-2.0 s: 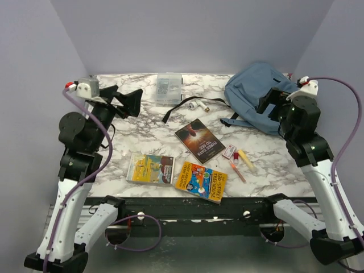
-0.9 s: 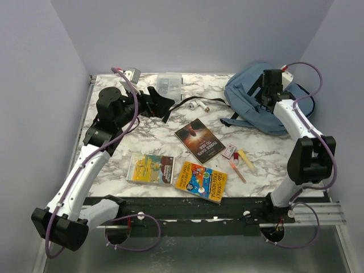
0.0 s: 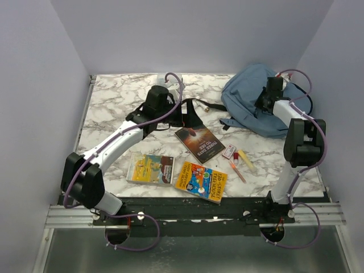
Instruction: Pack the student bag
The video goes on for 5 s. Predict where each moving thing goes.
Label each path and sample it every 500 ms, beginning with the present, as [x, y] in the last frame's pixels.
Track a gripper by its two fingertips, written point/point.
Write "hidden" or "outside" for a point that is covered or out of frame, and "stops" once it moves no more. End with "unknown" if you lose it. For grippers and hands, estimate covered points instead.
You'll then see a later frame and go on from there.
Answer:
blue backpack: [264, 101] [255, 106] [255, 106] [255, 106] [255, 106] [255, 106] [256, 107] [254, 110] [254, 114] [254, 116] [254, 118]
robot's left gripper: [188, 121]/[202, 122] [208, 121]/[219, 113] [214, 127]/[226, 118] [215, 120]/[229, 114] [217, 127]/[229, 118] [222, 127]/[233, 115] [233, 124]/[239, 115] [239, 117]/[240, 116] [241, 119]/[241, 119] [227, 121]/[230, 118] [230, 124]/[230, 124]
robot's right gripper: [256, 105]/[256, 105] [247, 109]/[250, 111] [258, 80]/[266, 83] [255, 88]/[263, 86] [259, 87]/[266, 83] [261, 85]/[261, 85] [257, 90]/[257, 90] [245, 108]/[245, 108] [239, 119]/[239, 119] [242, 111]/[242, 111] [234, 118]/[234, 118]

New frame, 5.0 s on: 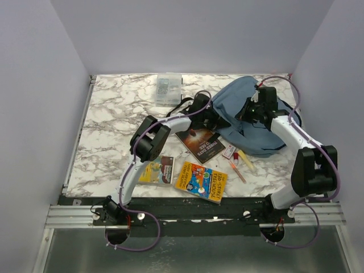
blue backpack: [254, 117] [254, 129] [254, 129] [254, 129] [252, 119] [251, 112] [252, 113] [252, 113] [246, 113] stops
yellow highlighter: [246, 160] [237, 167] stops
small tube with red cap: [236, 158] [228, 169] stops
orange pen: [237, 172] [234, 179] stops
small red and white box: [229, 151] [221, 156] stops
robot's left gripper: [229, 124]/[230, 124] [233, 125]/[233, 125] [233, 124]/[233, 123] [229, 116]/[230, 114] [216, 114]/[218, 112] [209, 118]/[212, 117] stops
robot's right gripper: [235, 117]/[235, 117] [230, 124]/[232, 126] [248, 114]/[264, 125] [257, 121]/[267, 129] [260, 111]/[260, 111] [257, 105]/[264, 107] [259, 106]/[259, 106] [262, 110]/[263, 111] [251, 109]/[251, 109] [256, 108]/[259, 110] [257, 95]/[261, 99]

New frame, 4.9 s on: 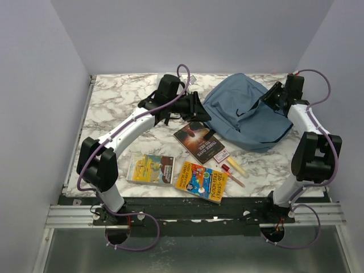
robot's left gripper: [207, 119]/[210, 118] [204, 116]/[208, 115] [204, 116]/[208, 114] [204, 116]/[209, 114] [203, 117]/[210, 114] [209, 117]/[217, 115] [205, 124]/[214, 122] [207, 128]/[216, 128] [209, 130]/[218, 131] stops
robot's right gripper: [259, 98]/[263, 102] [250, 97]/[254, 101] [254, 101]/[259, 105] [252, 103]/[258, 110] [249, 104]/[249, 104] [248, 93]/[248, 95] [247, 92]/[251, 103] [234, 110]/[247, 117] [228, 158]/[243, 163] [236, 168]/[249, 173] [234, 168]/[248, 172]

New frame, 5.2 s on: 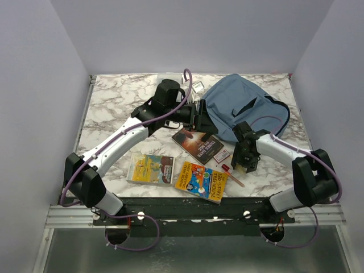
yellow highlighter: [237, 167] [240, 158] [244, 146] [247, 133] [252, 118] [248, 119] [246, 115] [246, 118] [243, 115] hidden hidden
robot's right gripper: [235, 168]/[246, 171] [238, 169]/[246, 172] [242, 170]/[245, 171] [245, 138]/[248, 138] [250, 122]/[253, 122] [246, 123]/[249, 123] [244, 117]/[249, 118] [239, 120]/[251, 123] [241, 125]/[248, 127] [242, 112]/[246, 113] [240, 110]/[245, 113]

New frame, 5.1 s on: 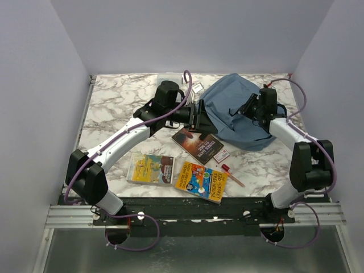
small tube with red cap: [227, 169] [227, 169] [227, 169] [227, 169] [227, 169] [227, 169] [227, 169] [227, 165] [241, 136] [246, 122] [244, 116]
robot's right gripper: [241, 109]/[245, 112] [241, 112]/[241, 112] [240, 111]/[240, 111] [245, 110]/[247, 111] [230, 132]/[242, 136] [219, 168]/[231, 167] [221, 169]/[229, 168] [225, 165]/[228, 165] [240, 133]/[242, 134] [243, 107]/[245, 109] [244, 116]/[245, 117]

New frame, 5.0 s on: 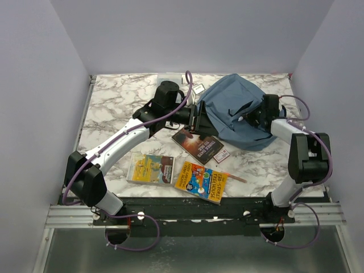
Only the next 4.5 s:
small tube with red cap: [243, 117] [247, 107] hidden hidden hidden hidden hidden hidden hidden hidden
orange pen: [234, 177] [234, 177] [234, 177] [234, 177] [234, 177] [234, 177] [234, 177] [234, 176] [239, 163] [253, 131]
robot's right gripper: [243, 115]/[245, 117] [244, 104]/[244, 106] [240, 102]/[241, 109] [241, 105]/[244, 111] [235, 133]/[247, 137] [229, 162]/[239, 172] [237, 171]/[240, 180] [240, 178]/[241, 181] [247, 169]/[247, 169] [264, 130]/[264, 130]

